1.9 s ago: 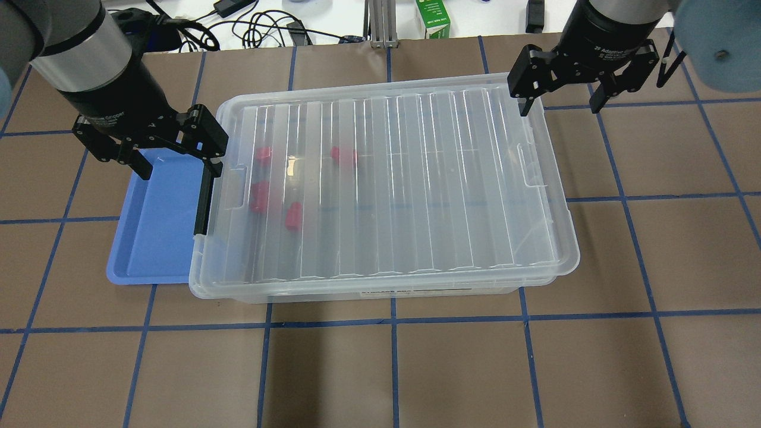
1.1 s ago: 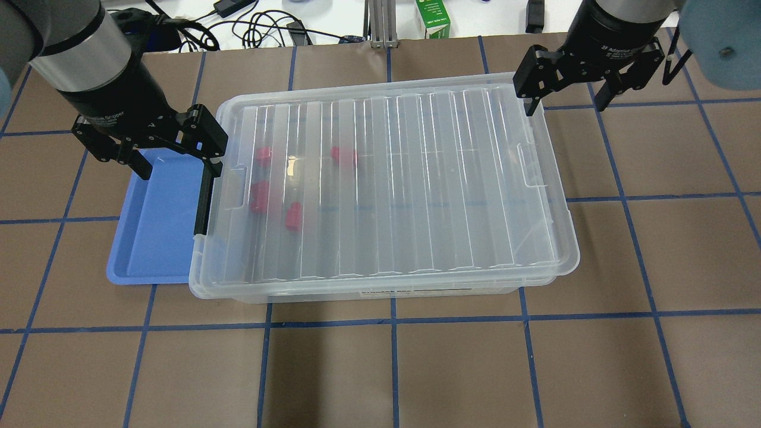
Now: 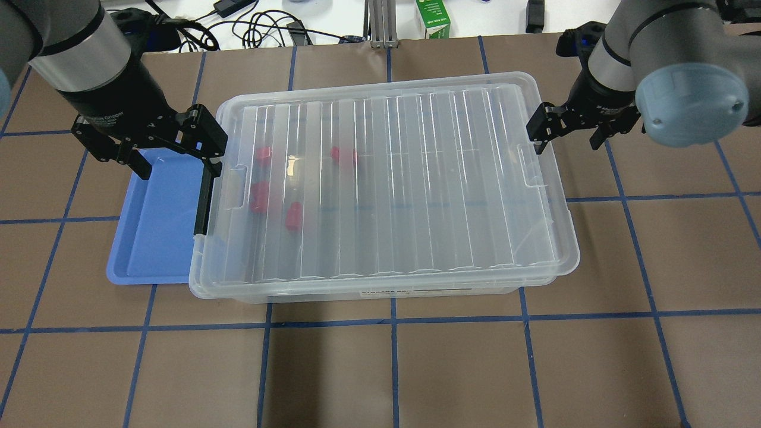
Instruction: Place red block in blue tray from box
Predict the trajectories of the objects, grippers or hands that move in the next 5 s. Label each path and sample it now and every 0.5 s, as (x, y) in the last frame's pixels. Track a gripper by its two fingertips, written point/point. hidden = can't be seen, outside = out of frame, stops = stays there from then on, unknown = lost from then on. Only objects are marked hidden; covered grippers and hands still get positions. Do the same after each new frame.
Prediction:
clear plastic lid: (380, 182) (380, 182) (382, 182) (409, 181) (431, 180) (450, 179) (469, 179) (491, 178) (506, 178) stops
robot's left gripper: (152, 174)/(216, 171) (152, 174)/(216, 171) (152, 174)/(216, 171) (152, 174)/(216, 171) (152, 174)/(216, 171) (152, 174)/(216, 171) (155, 167)/(219, 164) (156, 156)/(219, 153) (167, 157)/(227, 152) (195, 165)/(244, 162) (221, 184)/(257, 182)
robot's right gripper: (539, 148)/(591, 144) (535, 154)/(584, 149) (548, 149)/(597, 144) (572, 147)/(621, 142) (588, 150)/(637, 143) (604, 150)/(652, 142) (623, 150)/(671, 141) (649, 151)/(697, 142) (668, 152)/(718, 144) (669, 148)/(719, 141) (678, 120)/(733, 113)

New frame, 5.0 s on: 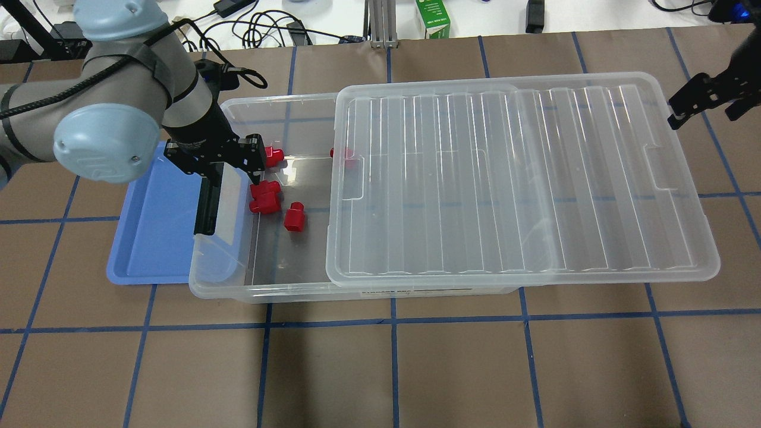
red block: (294, 216) (294, 216) (294, 216) (294, 216) (294, 216) (294, 216) (294, 216) (293, 217) (287, 201) (261, 178) (192, 166)
robot's left gripper: (220, 182)/(256, 180) (239, 189)/(271, 188) (258, 195)/(289, 192) (270, 201)/(299, 199) (276, 212)/(305, 210) (279, 217)/(307, 215) (281, 221)/(309, 219) (288, 221)/(304, 220) (284, 207)/(300, 206) (265, 179)/(282, 178) (200, 152)/(219, 150)
robot's right gripper: (675, 123)/(729, 116) (711, 106)/outside (637, 98)/(706, 95) (536, 100)/(602, 98) (526, 101)/(591, 99) (525, 104)/(590, 101) (525, 104)/(589, 102) (526, 104)/(590, 101) (529, 103)/(593, 97) stops

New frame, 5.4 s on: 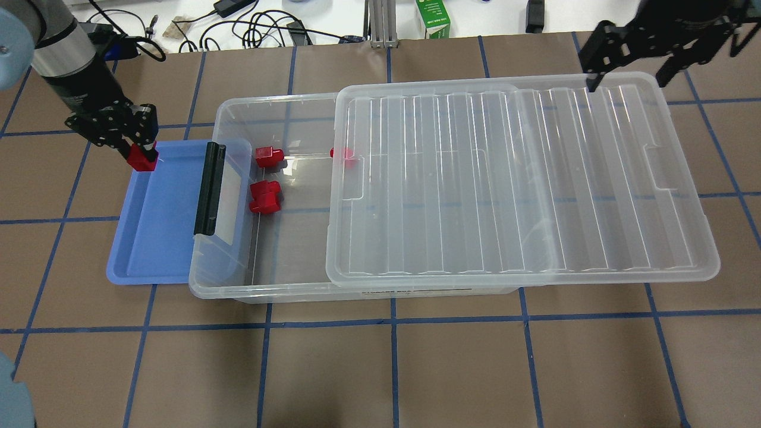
clear plastic lid: (511, 178) (511, 178) (511, 178) (511, 178) (510, 178) (495, 179) (461, 180) (430, 181) (399, 182) (383, 183) (383, 183)
red block: (141, 157) (140, 171) (157, 190) (176, 209) (183, 214) stops
robot's left gripper: (137, 161)/(155, 159) (133, 175)/(149, 175) (160, 200)/(175, 199) (172, 212)/(186, 212) (169, 214)/(190, 214) (143, 191)/(182, 191) (91, 144)/(139, 146) (80, 121)/(139, 123) (123, 130)/(187, 131) (151, 152)/(213, 156) (154, 159)/(216, 163)
robot's right gripper: (593, 87)/(658, 82) (722, 93)/outside (727, 127)/outside (702, 151)/(753, 148) (690, 160)/(740, 158) (665, 156)/(714, 153) (633, 152)/(683, 150) (588, 148)/(638, 146) (557, 145)/(607, 144) (556, 140)/(606, 138) (574, 106)/(630, 104)

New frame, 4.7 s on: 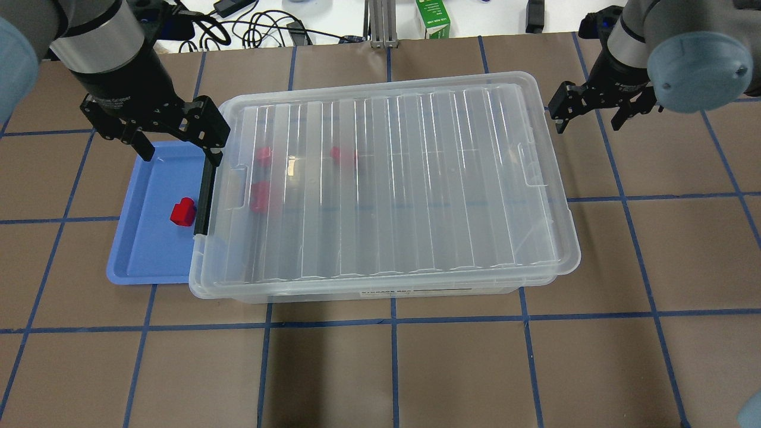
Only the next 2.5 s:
robot's right gripper: (561, 128)/(612, 126) (582, 102)/(643, 99) (532, 117)/(596, 114) (501, 117)/(565, 113) stops

